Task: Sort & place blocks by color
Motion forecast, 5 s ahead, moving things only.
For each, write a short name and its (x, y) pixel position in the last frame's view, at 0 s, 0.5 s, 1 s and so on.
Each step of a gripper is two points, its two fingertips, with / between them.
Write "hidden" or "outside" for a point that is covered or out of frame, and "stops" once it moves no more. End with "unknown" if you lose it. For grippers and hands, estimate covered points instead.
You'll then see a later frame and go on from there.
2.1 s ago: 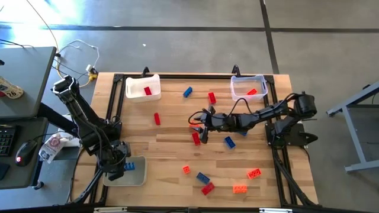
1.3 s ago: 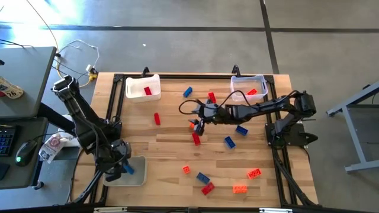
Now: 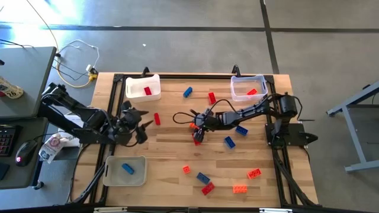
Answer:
orange block: (194, 125) (194, 125) (196, 122) (200, 114) (217, 94) hidden hidden hidden hidden hidden hidden
robot's left gripper: (149, 112)/(153, 120) (149, 110)/(153, 118) (150, 110)/(154, 117) (149, 107)/(154, 115) (148, 103)/(153, 109) (147, 99)/(153, 106) (148, 102)/(154, 107) (150, 108)/(155, 112) (152, 113)/(158, 117) (153, 117)/(160, 121) (153, 119)/(160, 121)
robot's right gripper: (192, 129)/(195, 123) (193, 129)/(197, 123) (194, 127)/(196, 124) (200, 116)/(202, 113) (214, 96)/(217, 94) (235, 84)/(239, 82) (246, 83)/(250, 81) (246, 89)/(250, 87) (246, 90)/(252, 87) (246, 90)/(253, 87) (247, 85)/(253, 82)

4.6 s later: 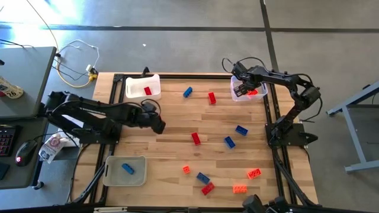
red block: hidden hidden (157, 119) (157, 120) hidden hidden hidden hidden hidden (151, 86) (151, 87)
robot's left gripper: (153, 118)/(160, 121) (153, 118)/(160, 120) (155, 117)/(162, 118) (153, 119)/(160, 120) (154, 119)/(158, 121) (156, 116)/(158, 118) (158, 108)/(160, 110) (150, 91)/(152, 92) (145, 85)/(148, 86) (145, 87)/(148, 88) (146, 87)/(150, 89)
robot's right gripper: (246, 90)/(253, 87) (247, 84)/(254, 81) (244, 85)/(250, 82) (242, 87)/(248, 83) (238, 91)/(243, 86) (236, 96)/(242, 92) (231, 104)/(237, 100) (229, 110)/(234, 106) (228, 117)/(233, 113) (228, 129)/(233, 124) (229, 140)/(234, 134)

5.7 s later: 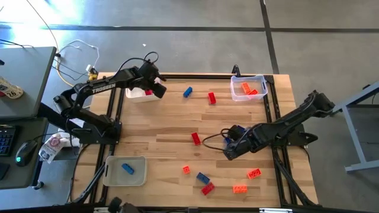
blue block: (230, 142) (230, 142) hidden hidden hidden hidden (203, 134) (193, 127) (190, 121) (187, 118) (185, 118)
robot's left gripper: (155, 85)/(160, 88) (165, 96)/(168, 101) (170, 114)/(171, 121) (170, 120)/(171, 126) (169, 112)/(171, 118) (172, 106)/(174, 112) (176, 108)/(178, 115) (179, 113)/(180, 121) (181, 114)/(181, 122) (183, 113)/(184, 120) (185, 113)/(185, 121)
robot's right gripper: (228, 146)/(234, 141) (229, 147)/(234, 142) (228, 144)/(233, 139) (229, 147)/(233, 142) (229, 147)/(232, 144) (217, 142)/(219, 139) (201, 140)/(202, 136) (192, 132)/(193, 128) (186, 125)/(187, 121) (186, 123)/(186, 118) (184, 123)/(184, 119)

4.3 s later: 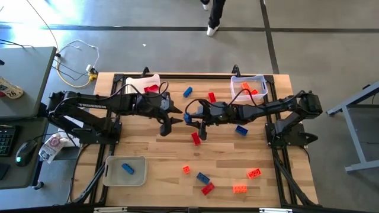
blue block: (187, 118) (186, 118) (185, 117) (184, 117) (176, 120) (159, 135) (144, 150) hidden hidden hidden (137, 169)
robot's left gripper: (183, 113)/(183, 120) (184, 114)/(184, 121) (187, 112)/(187, 119) (187, 114)/(187, 119) (179, 116)/(179, 121) (162, 134)/(162, 138) (144, 149)/(143, 154) (133, 160)/(133, 164) (131, 160)/(132, 165) (133, 160)/(134, 166) (133, 159)/(134, 167)
robot's right gripper: (186, 123)/(187, 119) (185, 124)/(185, 120) (183, 122)/(183, 118) (183, 123)/(183, 118) (184, 125)/(185, 116) (184, 116)/(186, 107) (189, 97)/(193, 90) (196, 90)/(202, 84) (199, 93)/(205, 88) (201, 96)/(208, 91) (206, 96)/(213, 93)

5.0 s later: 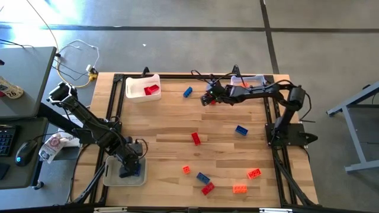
red block: (212, 98) hidden hidden hidden hidden (189, 113) (188, 114) (186, 116) stops
robot's left gripper: (133, 159)/(134, 167) (135, 166)/(133, 174) (149, 147)/(148, 156) (161, 126)/(161, 135) (168, 121)/(168, 130) (169, 113)/(170, 122) (171, 106)/(172, 115) (173, 105)/(174, 114) (178, 107)/(179, 118) (181, 111)/(181, 123) (186, 108)/(186, 119)
robot's right gripper: (206, 96)/(213, 93) (209, 99)/(216, 96) (210, 102)/(214, 100) (208, 107)/(211, 105) (199, 110)/(202, 107) (191, 115)/(193, 112) (187, 118)/(188, 114) (186, 120)/(186, 116) stops

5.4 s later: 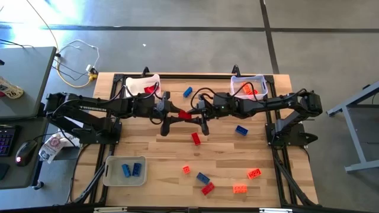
red block: (185, 115) (180, 114) (169, 108) (158, 99) hidden hidden hidden hidden (146, 90) hidden hidden
robot's left gripper: (185, 112)/(185, 117) (184, 113)/(184, 118) (170, 107)/(171, 111) (154, 90)/(156, 94) (147, 84)/(150, 87) (145, 86)/(148, 88) (143, 86)/(148, 90) (144, 82)/(150, 87) (155, 80)/(160, 86) (161, 96)/(164, 104) (163, 101)/(165, 110)
robot's right gripper: (185, 121)/(185, 116) (185, 122)/(185, 115) (192, 126)/(193, 119) (205, 132)/(207, 126) (215, 134)/(218, 128) (227, 129)/(230, 123) (239, 130)/(242, 124) (245, 132)/(249, 126) (243, 131)/(247, 125) (242, 130)/(246, 122) (243, 134)/(246, 127)

